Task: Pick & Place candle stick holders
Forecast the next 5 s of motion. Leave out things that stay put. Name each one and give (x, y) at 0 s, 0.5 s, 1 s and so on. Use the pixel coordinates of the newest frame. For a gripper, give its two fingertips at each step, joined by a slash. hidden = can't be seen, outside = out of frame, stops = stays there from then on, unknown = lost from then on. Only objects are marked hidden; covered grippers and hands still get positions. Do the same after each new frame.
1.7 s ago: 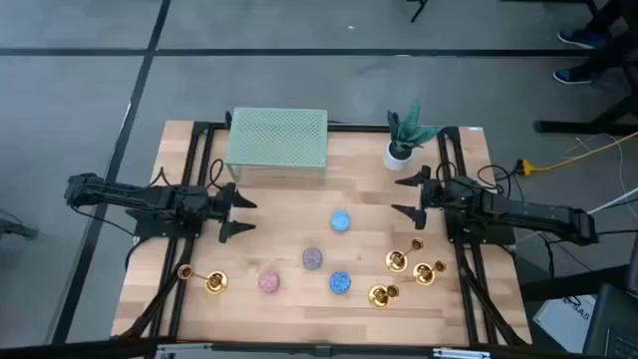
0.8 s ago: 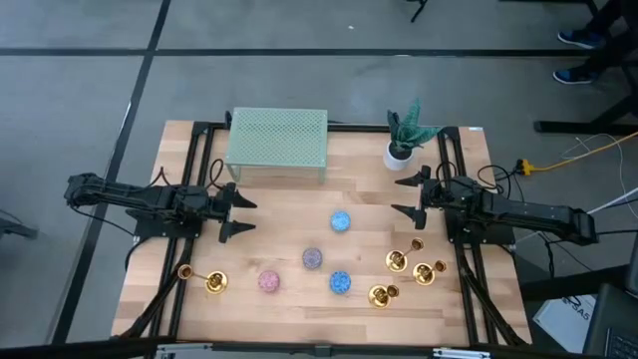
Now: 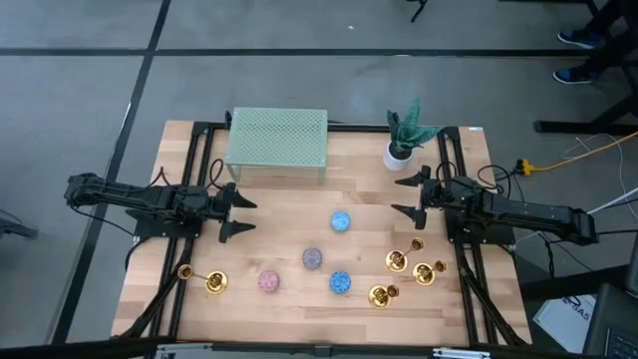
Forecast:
robot's right gripper: (392, 205)/(395, 183) (393, 205)/(393, 190) (399, 187)/(402, 167) (376, 197)/(378, 169) (352, 228)/(348, 200) (346, 241)/(341, 215) (345, 242)/(341, 216) (345, 240)/(340, 214) (345, 239)/(340, 213) (345, 239)/(340, 213) (340, 236)/(336, 212)

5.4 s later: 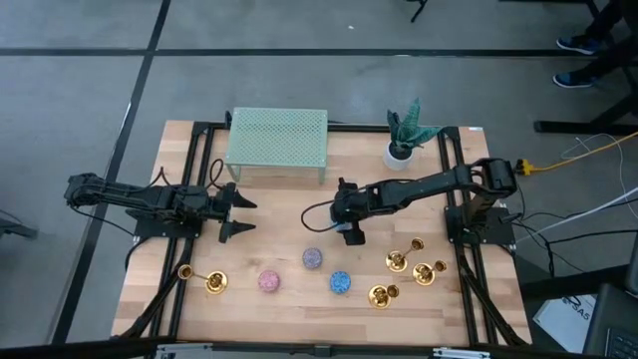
light blue round tin: (340, 220) (340, 220) (340, 221) (333, 219) (308, 201) (303, 160) (305, 136) (307, 127) (312, 116) stops
robot's right gripper: (338, 232)/(336, 208) (339, 233)/(337, 210) (340, 233)/(338, 213) (334, 231)/(333, 213) (304, 216)/(301, 195) (295, 161)/(299, 141) (296, 147)/(302, 130) (300, 134)/(310, 121) (306, 117)/(319, 107) (307, 123)/(320, 112) (304, 125)/(317, 112)

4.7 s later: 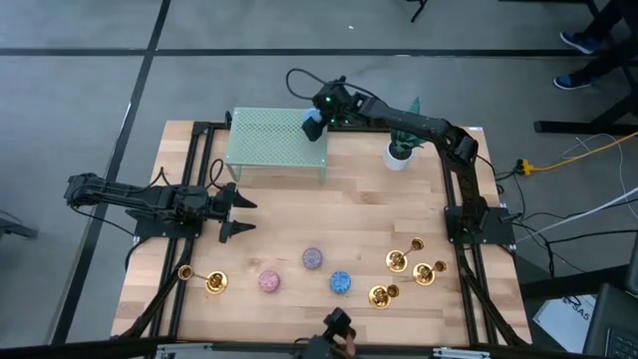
robot's right gripper: (306, 123)/(320, 111) (300, 125)/(314, 113) (296, 116)/(309, 102) (291, 124)/(301, 106) (296, 153)/(300, 130) (323, 180)/(323, 154) (373, 196)/(373, 166) (422, 211)/(419, 181) (436, 236)/(429, 206) (446, 252)/(439, 224) (454, 273)/(444, 246)

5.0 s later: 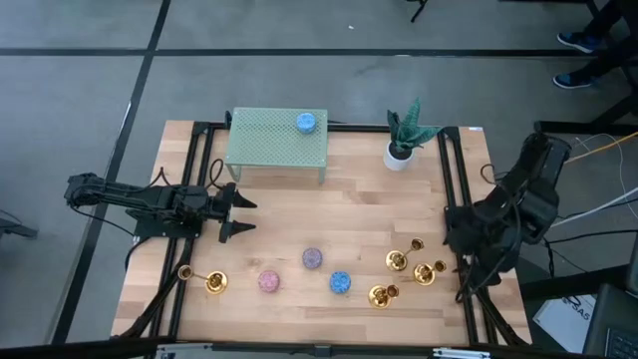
gold candlestick holder: (429, 272) (429, 272) (429, 272) (429, 272) (441, 290) (440, 297) (419, 287) (382, 263) (345, 231) (325, 184) (314, 154)
robot's right gripper: (454, 273)/(444, 246) (446, 281)/(437, 256) (438, 276)/(432, 256) (438, 272)/(435, 262) (453, 289)/(447, 279) (463, 288)/(454, 276) (444, 278)/(434, 267) (401, 258)/(392, 247) (359, 233)/(351, 223) (328, 174)/(325, 164) (325, 144)/(324, 134)

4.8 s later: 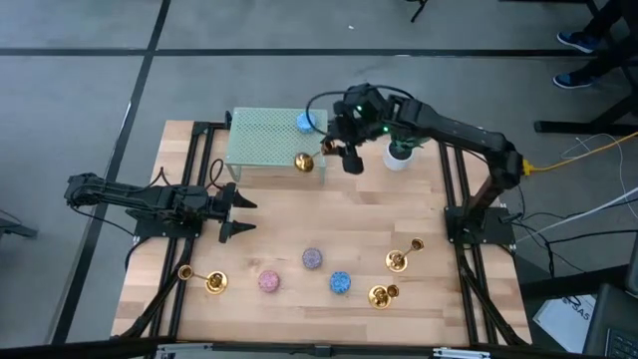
gold candlestick holder: (313, 157) (316, 151) (318, 145) stops
robot's right gripper: (324, 152)/(322, 142) (327, 138)/(327, 129) (327, 138)/(327, 127) (319, 136)/(319, 126) (316, 136)/(317, 120) (311, 130)/(312, 113) (306, 120)/(307, 102) (313, 156)/(310, 139) (339, 181)/(333, 162) (372, 210)/(362, 191) (398, 237)/(388, 217)

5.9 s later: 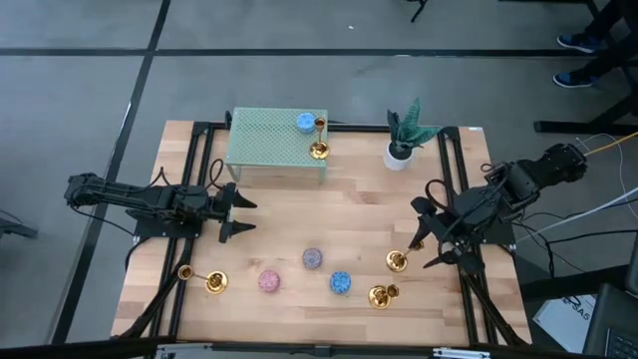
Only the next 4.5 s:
gold candlestick holder: (403, 256) (403, 256) (403, 256) (403, 256) (403, 256) (403, 256) (403, 256) (403, 256) (402, 252) (373, 236)
robot's right gripper: (424, 267)/(410, 249) (416, 274)/(402, 257) (417, 259)/(403, 242) (419, 257)/(408, 239) (421, 255)/(411, 237) (422, 255)/(412, 237) (421, 256)/(411, 239) (415, 251)/(409, 239) (413, 248)/(407, 237) (390, 235)/(384, 224)

